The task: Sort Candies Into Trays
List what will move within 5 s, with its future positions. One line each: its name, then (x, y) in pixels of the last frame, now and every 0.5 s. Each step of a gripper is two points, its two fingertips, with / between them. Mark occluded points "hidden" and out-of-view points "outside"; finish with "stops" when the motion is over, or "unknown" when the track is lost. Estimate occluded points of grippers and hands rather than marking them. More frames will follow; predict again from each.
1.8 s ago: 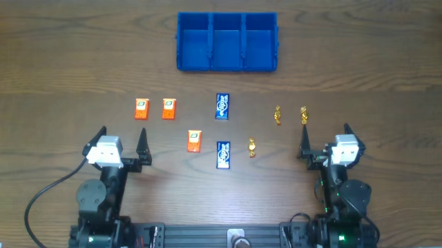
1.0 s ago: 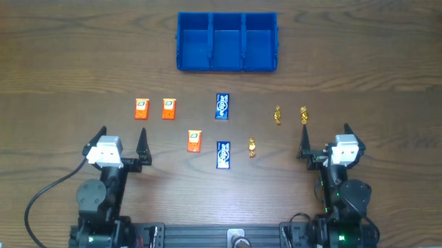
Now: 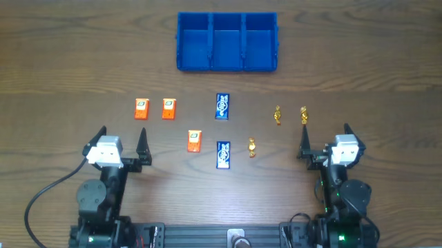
orange Tic Tac box: (142, 109) (142, 109) (142, 109) (142, 109) (142, 109) (142, 109) (142, 110) (143, 96) (151, 83) (168, 71) (185, 60)
robot's left gripper: (110, 123)/(148, 128) (110, 123)/(148, 128) (110, 123)/(147, 127) (105, 91)/(141, 93) (123, 89)/(153, 89) (132, 98)/(159, 100) (139, 101)/(157, 103) (143, 100)/(152, 101) (162, 29)/(173, 29) (192, 18)/(203, 18) (175, 19)/(204, 18)

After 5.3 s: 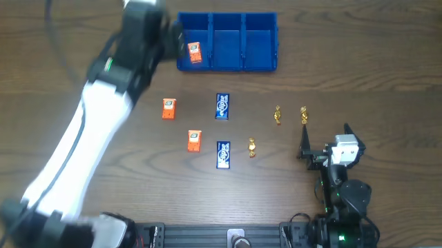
orange Tic Tac box: (169, 109) hidden hidden hidden hidden hidden hidden hidden (202, 56) stops
robot's left gripper: (149, 29)/(184, 27) (159, 104)/(185, 104) (164, 104)/(185, 105) (167, 104)/(181, 104) (169, 97)/(178, 98) outside (188, 24)/(209, 24) (183, 44)/(215, 44) (182, 134)/(208, 134) (190, 136)/(212, 136) (198, 135)/(207, 135)

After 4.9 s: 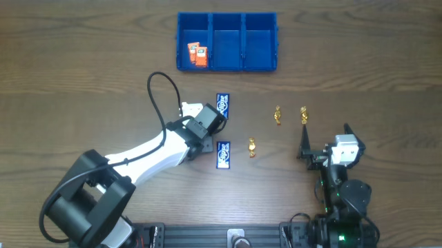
robot's left gripper: (197, 136)/(206, 136) (200, 98)/(210, 97) (188, 13)/(199, 12) (189, 28)/(206, 27) (162, 6)/(199, 3) (72, 91)/(119, 91) (100, 123)/(139, 124) stops
robot's right gripper: (307, 124)/(345, 123) (307, 124)/(345, 123) (307, 124)/(345, 123) (307, 124)/(345, 123) (307, 124)/(345, 123) (306, 124)/(345, 123) (306, 124)/(345, 123) (306, 124)/(345, 123) (304, 121)/(344, 117) (280, 93)/(312, 83) (213, 117)/(246, 114)

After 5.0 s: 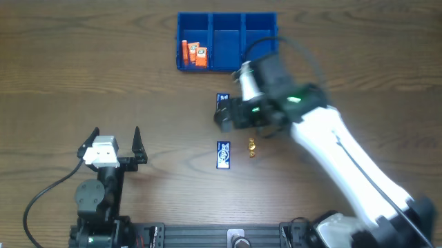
blue Eclipse gum pack: (223, 155) (223, 155) (223, 155) (223, 152) (223, 141) hidden hidden hidden hidden (225, 45) (225, 45)
robot's right gripper: (213, 117)/(246, 114) (205, 152)/(237, 150) (206, 153)/(237, 152) (217, 154)/(227, 154) (216, 115)/(226, 116) outside (222, 20)/(232, 20) (215, 24)/(238, 23) (200, 64)/(226, 61) (210, 108)/(232, 107) (212, 109)/(229, 110)

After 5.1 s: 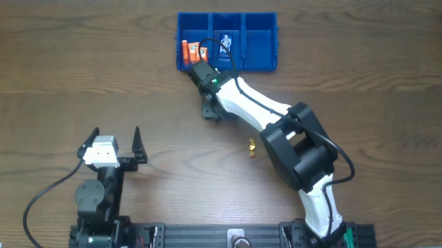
blue Eclipse gum pack: (225, 45) (225, 45) (225, 45) (226, 46) (232, 51) stops
robot's right gripper: (215, 109)/(227, 110) (217, 90)/(228, 91) (228, 3)/(241, 4) (222, 25)/(232, 25) (213, 33)/(241, 32) (229, 77)/(263, 75) (243, 149)/(271, 148) (239, 143)/(265, 143) (240, 143)/(260, 144) (247, 143)/(252, 144) (247, 127)/(251, 127)

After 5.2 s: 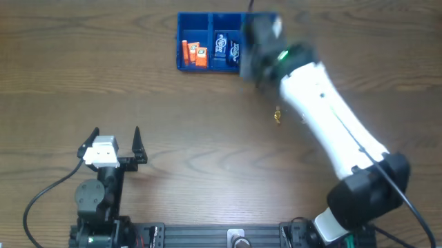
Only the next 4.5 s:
robot's right gripper: (254, 56)/(259, 56) (264, 18)/(268, 18) (253, 22)/(274, 22) (262, 54)/(286, 54) (264, 112)/(286, 112) (263, 110)/(284, 110) (268, 112)/(280, 112) (272, 111)/(276, 111) (268, 33)/(273, 33) (261, 19)/(266, 19)

